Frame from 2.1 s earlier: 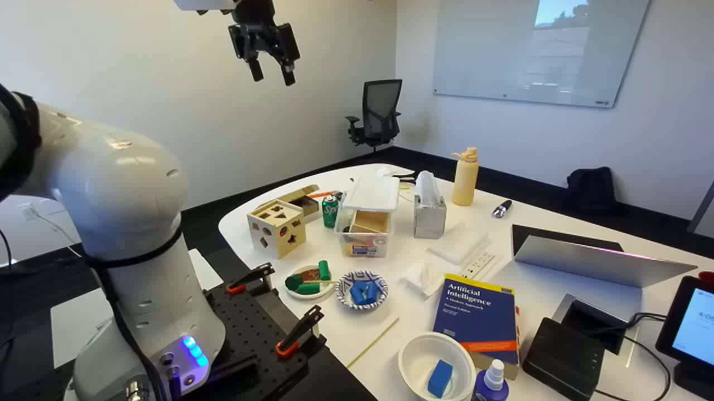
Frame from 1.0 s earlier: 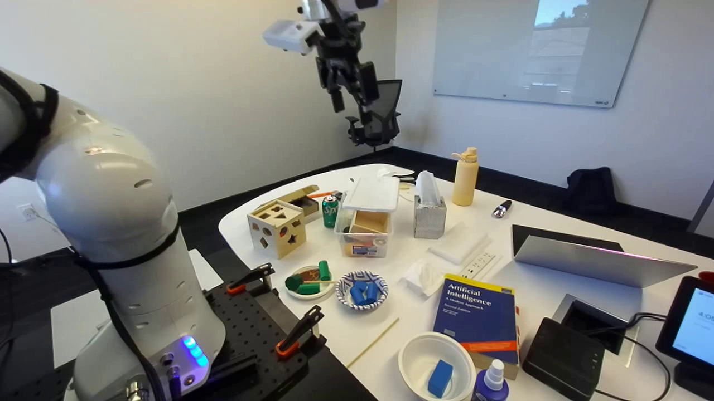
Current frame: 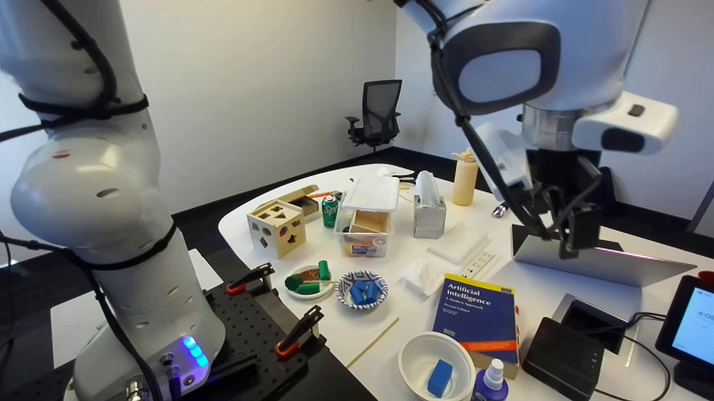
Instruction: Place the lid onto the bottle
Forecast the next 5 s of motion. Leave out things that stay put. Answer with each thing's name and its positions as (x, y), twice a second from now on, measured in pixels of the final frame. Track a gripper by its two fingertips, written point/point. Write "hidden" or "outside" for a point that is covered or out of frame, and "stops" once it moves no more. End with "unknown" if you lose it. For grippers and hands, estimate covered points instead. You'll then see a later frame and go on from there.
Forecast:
clear plastic lid: hidden hidden hidden hidden hidden hidden hidden (577, 387) (541, 372) (488, 350) (473, 336)
gripper: (570, 256)/(542, 216) (608, 391)/(581, 334) outside outside outside outside outside outside (557, 355)/(552, 342) (488, 347)/(486, 334) (469, 348)/(468, 336)

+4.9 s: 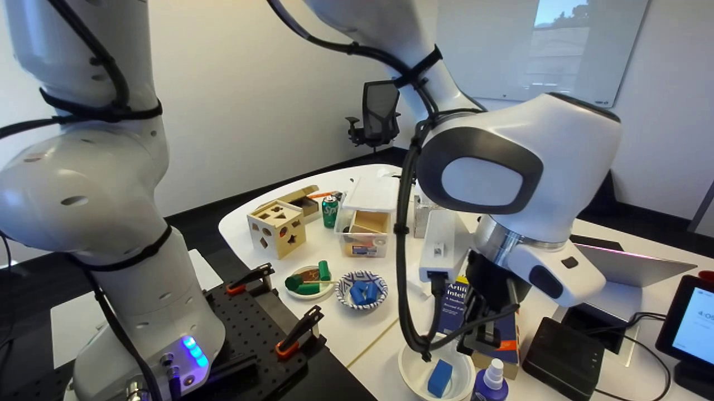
clear plastic lid: (470, 340) (478, 335) (483, 341) (488, 347) (494, 353) (498, 357) (497, 357) (496, 358) (493, 367) (489, 378) (492, 378)
gripper: (466, 352)/(466, 339) (478, 346)/(478, 333) (481, 350)/(482, 338) (492, 361)/(494, 348) (502, 361)/(504, 348) (506, 367)/(508, 354) (504, 367)/(505, 354) (505, 366)/(506, 353) (502, 371)/(503, 358) (497, 380)/(498, 368) (499, 389)/(502, 359)

